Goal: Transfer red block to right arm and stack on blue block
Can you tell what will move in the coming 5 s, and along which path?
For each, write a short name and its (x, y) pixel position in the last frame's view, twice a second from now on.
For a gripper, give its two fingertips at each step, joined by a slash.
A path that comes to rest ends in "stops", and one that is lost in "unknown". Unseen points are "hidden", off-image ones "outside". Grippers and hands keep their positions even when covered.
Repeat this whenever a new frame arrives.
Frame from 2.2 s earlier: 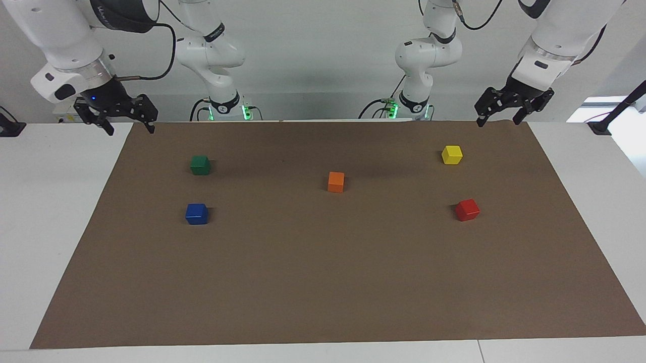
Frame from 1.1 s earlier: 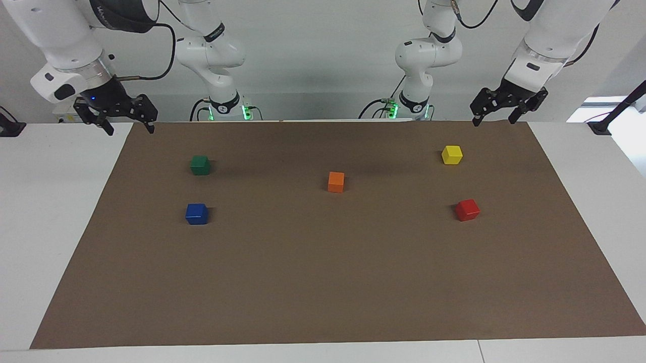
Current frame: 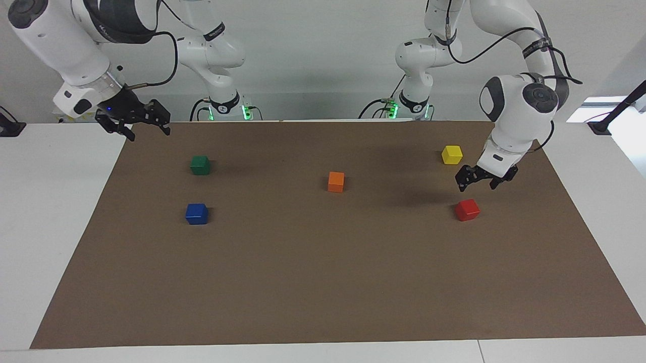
red block: (467, 210) (467, 210) (467, 210) (470, 207) (437, 175) (390, 135) (362, 124) (349, 118) (337, 118) (330, 119) (331, 122)
robot's left gripper: (467, 195)/(495, 192) (467, 204)/(494, 200) (458, 211)/(482, 207) (462, 212)/(476, 209) (437, 184)/(450, 178) (385, 142)/(394, 132) (359, 134)/(363, 121) (347, 130)/(348, 116) (333, 130)/(331, 116) (328, 131)/(325, 118) (329, 134)/(325, 122)
robot's right gripper: (145, 141)/(175, 134) (186, 150)/(203, 133) (226, 155)/(227, 131) (273, 139)/(264, 116) (287, 124)/(268, 107) (303, 114)/(281, 102) (308, 116)/(287, 105) (316, 127)/(294, 114) (328, 135)/(307, 120) (341, 135)/(320, 119) (342, 129)/(328, 118)

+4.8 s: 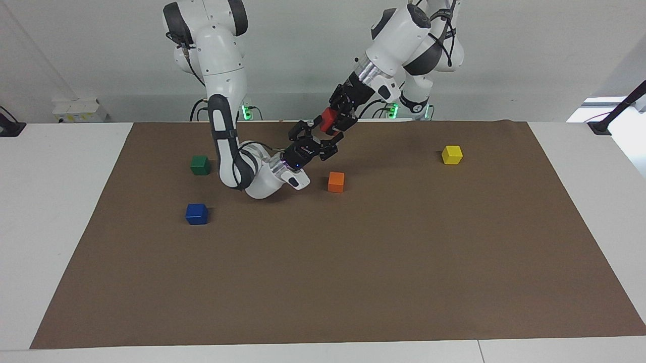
red block: (330, 121) (331, 122) (332, 123) (333, 125) (329, 125) (311, 127) (279, 129) (248, 134) (213, 149) (189, 172) (190, 195)
robot's left gripper: (328, 134)/(325, 121) (330, 133)/(327, 121) (336, 135)/(330, 118) (392, 144)/(380, 124) (443, 164)/(441, 146) (463, 170)/(477, 155) (481, 155)/(507, 143) (481, 145)/(508, 133) (486, 134)/(518, 127) (484, 136)/(517, 129) (487, 142)/(520, 138)
robot's right gripper: (342, 133)/(322, 118) (343, 128)/(330, 118) (344, 128)/(331, 118) (344, 129)/(332, 119) (342, 129)/(331, 119) (322, 134)/(314, 123) (292, 135)/(290, 121) (250, 145)/(258, 132) (198, 161)/(215, 154) (179, 178)/(199, 177) (182, 200)/(200, 201)

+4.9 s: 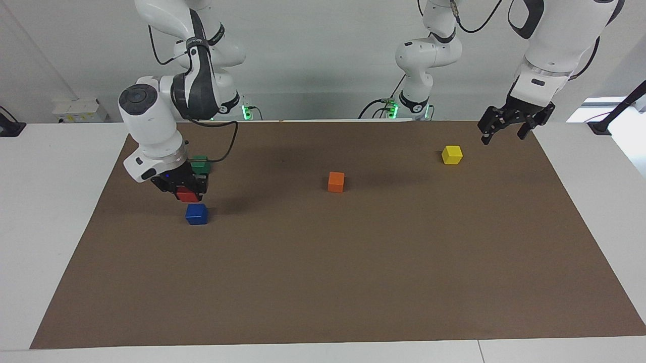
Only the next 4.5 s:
red block: (189, 192) (195, 204) stops
robot's left gripper: (487, 141)/(520, 135) (477, 142)/(512, 139) (473, 138)/(509, 138) (476, 131)/(512, 131) stops
robot's right gripper: (180, 197)/(199, 198) (188, 210)/(205, 211) (179, 213)/(196, 213) (181, 212)/(198, 213) (186, 213)/(202, 212) (181, 212)/(206, 211) (179, 211)/(207, 210) (161, 200)/(193, 194) (143, 155)/(178, 149) (127, 129)/(162, 124)

